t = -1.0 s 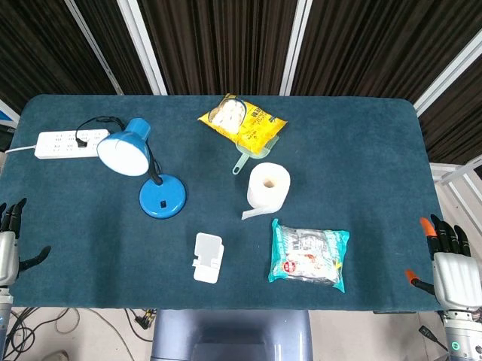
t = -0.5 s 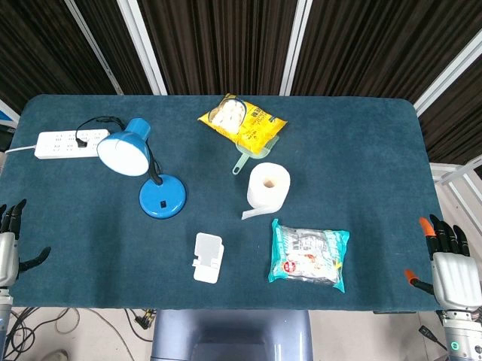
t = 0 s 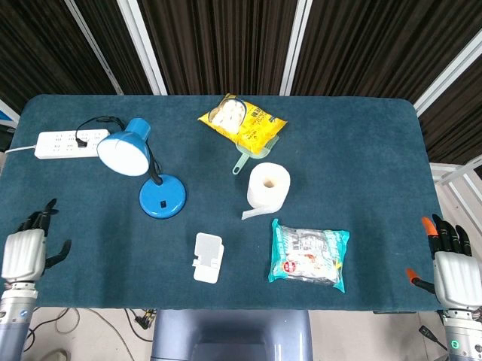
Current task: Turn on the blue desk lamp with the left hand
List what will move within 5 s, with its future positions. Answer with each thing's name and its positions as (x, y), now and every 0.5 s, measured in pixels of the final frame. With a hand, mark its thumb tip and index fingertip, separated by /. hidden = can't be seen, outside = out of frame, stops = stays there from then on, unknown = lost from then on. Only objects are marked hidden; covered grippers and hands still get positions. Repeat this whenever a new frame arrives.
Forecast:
left robot hand: (69, 241)/(55, 200) (104, 224)/(106, 195) (131, 220)/(138, 199) (148, 221)/(154, 200) (152, 222)/(160, 202) (153, 223)/(161, 203) (154, 224)/(162, 204) (155, 225)/(162, 204) (155, 225)/(163, 204) (154, 225)/(161, 205) (150, 224)/(155, 208)

